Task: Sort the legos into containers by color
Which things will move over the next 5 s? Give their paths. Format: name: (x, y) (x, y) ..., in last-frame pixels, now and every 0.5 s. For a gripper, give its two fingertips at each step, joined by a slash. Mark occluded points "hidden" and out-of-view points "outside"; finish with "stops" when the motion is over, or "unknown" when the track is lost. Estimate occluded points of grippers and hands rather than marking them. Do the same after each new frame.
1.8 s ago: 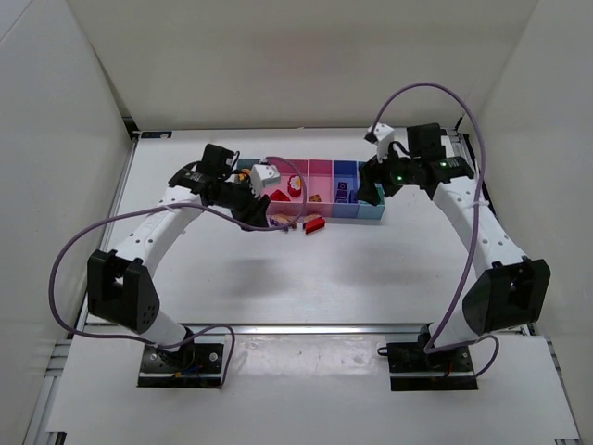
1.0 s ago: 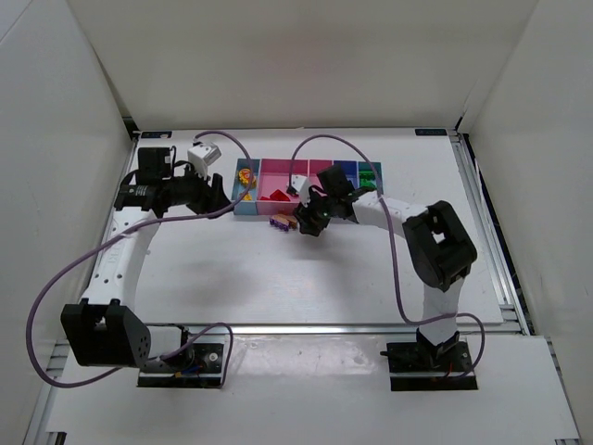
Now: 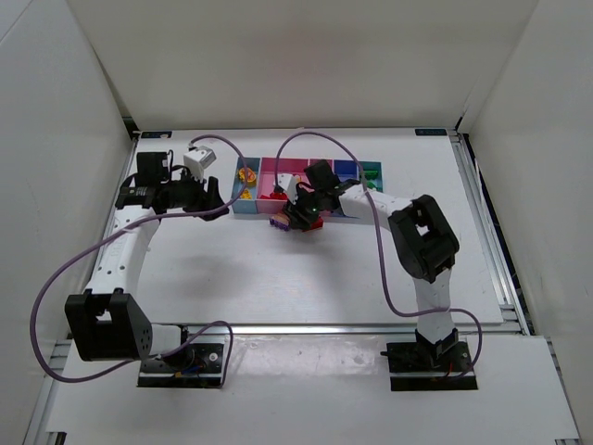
purple lego brick with orange pattern: (279, 222) (279, 222) (279, 222) (281, 210) (283, 197) (274, 204) (268, 202) (262, 201) (254, 201) (254, 202) (265, 219)
brown lego brick: hidden hidden hidden hidden (293, 197) (283, 202) (277, 200) (270, 198) (262, 198) (263, 197) (298, 148)
robot's left gripper: (213, 202)/(228, 209) (214, 201)/(228, 208) (214, 202)/(229, 209) (227, 205)/(240, 215) (243, 216)/(249, 211) (246, 200)/(248, 194) (249, 201)/(251, 196) (250, 201)/(252, 196) (251, 199)/(251, 196) (250, 201)/(251, 198) (261, 214)/(262, 212)
robot's right gripper: (292, 227)/(296, 215) (292, 229)/(296, 218) (292, 224)/(293, 219) (297, 225)/(298, 223) (297, 200)/(298, 197) (291, 210)/(292, 207) (285, 206)/(286, 203) (272, 204)/(274, 201) (267, 202)/(268, 199) (269, 199)/(270, 196) (306, 159)/(309, 157)

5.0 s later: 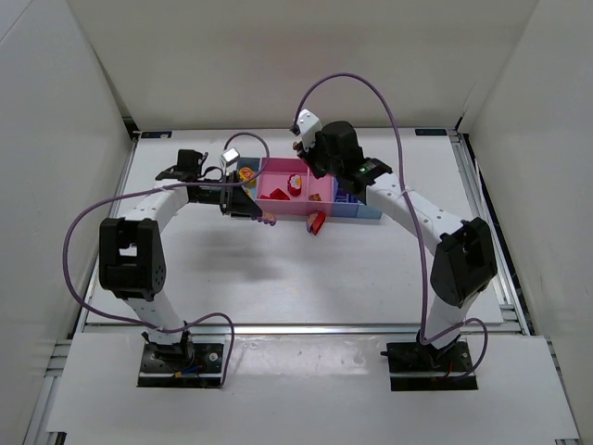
purple lego brick with orange pattern: (265, 219) (259, 204) (256, 194) (261, 191) (303, 175) (342, 175) (348, 187) (349, 195) (349, 195) hidden hidden
brown lego brick: (297, 147) (337, 162) (317, 176) (316, 191) stops
robot's left gripper: (261, 214)/(262, 212) (253, 194)/(257, 195) (248, 189)/(254, 189) (247, 187)/(253, 187) (296, 168)/(301, 169) (337, 168)/(344, 172) (331, 167)/(347, 176) (301, 132)/(320, 135) (228, 134)/(244, 134) (213, 148)/(229, 147) (210, 152)/(225, 149)
robot's right gripper: (306, 159)/(309, 157) (346, 174)/(349, 172) (321, 186)/(324, 185) (309, 186)/(333, 185) (358, 155)/(388, 152) (409, 190)/(442, 189) (406, 195)/(437, 192) (359, 239)/(371, 217) (334, 246)/(327, 219) (336, 234)/(325, 213) (324, 239)/(310, 221)

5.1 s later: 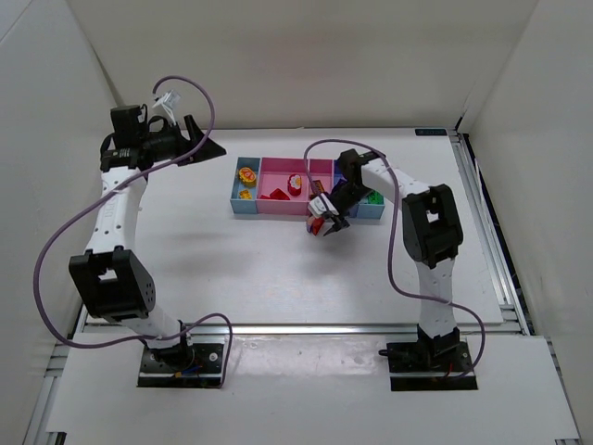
red rounded lego brick: (318, 223) (318, 223) (318, 225) (314, 227) (314, 228) (313, 227) (303, 220) (293, 213) (299, 192) (288, 171) (271, 155)
robot's left gripper: (210, 153)/(224, 150) (207, 156)/(219, 150) (199, 158)/(209, 150) (200, 161)/(208, 152) (201, 161)/(209, 151) (204, 163)/(211, 154) (210, 168)/(219, 163) (217, 190)/(224, 185) (216, 194)/(227, 195) (226, 192)/(243, 197) (234, 172)/(248, 173)
robot's right gripper: (323, 235)/(310, 218) (323, 228)/(309, 212) (323, 238)/(307, 223) (318, 236)/(302, 223) (318, 233)/(305, 222) (320, 232)/(309, 222) (312, 234)/(303, 225) (295, 230)/(287, 217) (294, 185)/(299, 175) (286, 161)/(299, 165) (270, 151)/(285, 154)

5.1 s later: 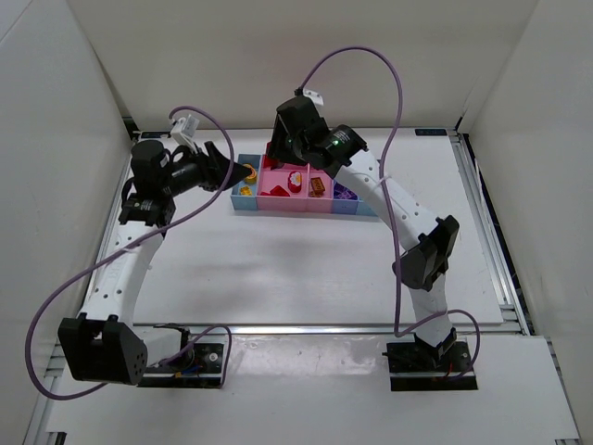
red rounded lego brick: (271, 156) (263, 156) (258, 154) (257, 153) (257, 154) (260, 157) (262, 161) (260, 154) (259, 148) stops
robot's left gripper: (237, 168)/(251, 169) (243, 165)/(256, 167) (247, 162)/(261, 164) (251, 161)/(260, 162) (252, 161)/(260, 162) (253, 166)/(259, 166) (253, 165)/(258, 166) (252, 160)/(255, 158) (251, 151)/(254, 150) stops
robot's right gripper: (270, 151)/(285, 155) (260, 153)/(275, 157) (253, 154)/(267, 158) (250, 153)/(265, 157) (249, 152)/(264, 156) (246, 154)/(274, 154) (297, 156)/(303, 152) (282, 208)/(276, 186) (275, 177)/(278, 168) (261, 154)/(265, 146) (259, 155)/(261, 150)

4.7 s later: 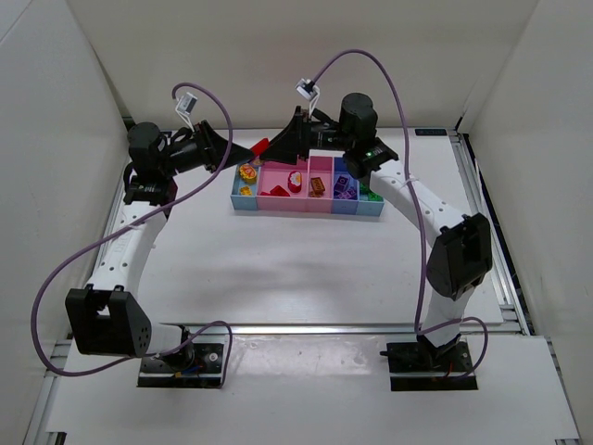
red rounded lego brick: (258, 147) (258, 147) (257, 145) (259, 147) (274, 156) (288, 164) (291, 187) (296, 189) stops
purple lego brick with orange pattern: (262, 156) (261, 157) (292, 234) (327, 281) (330, 285) (333, 288) (334, 288) (334, 288) (334, 288) hidden hidden
robot's left gripper: (251, 153)/(254, 152) (251, 152)/(253, 152) (250, 148)/(253, 148) (249, 154)/(252, 154) (273, 162)/(279, 162) (284, 166)/(293, 166) (272, 175)/(292, 174) (241, 141)/(260, 135) (202, 146)/(222, 139) (199, 152)/(220, 145) (199, 155)/(220, 148)
robot's right gripper: (259, 155)/(262, 149) (259, 155)/(260, 150) (257, 187)/(257, 187) (285, 193)/(289, 184) (358, 176)/(380, 164) (370, 184)/(391, 171) (363, 215)/(371, 192) (356, 261)/(349, 235) (337, 301)/(323, 278) (334, 303)/(326, 280) (335, 300)/(329, 283)

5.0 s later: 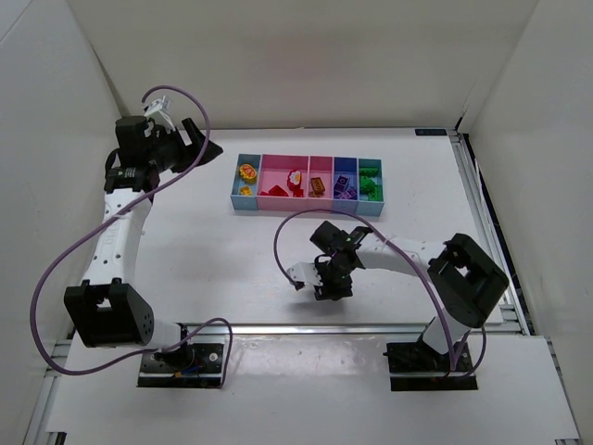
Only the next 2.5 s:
robot's left gripper: (199, 155)/(220, 148) (198, 158)/(221, 150) (187, 177)/(203, 161) (186, 170)/(203, 155) (184, 171)/(202, 157) (187, 168)/(209, 159)
robot's right gripper: (334, 299)/(329, 283) (320, 263)/(320, 253) (326, 170)/(334, 165) (340, 176)/(349, 175) (339, 179)/(349, 178) (331, 172)/(353, 168)

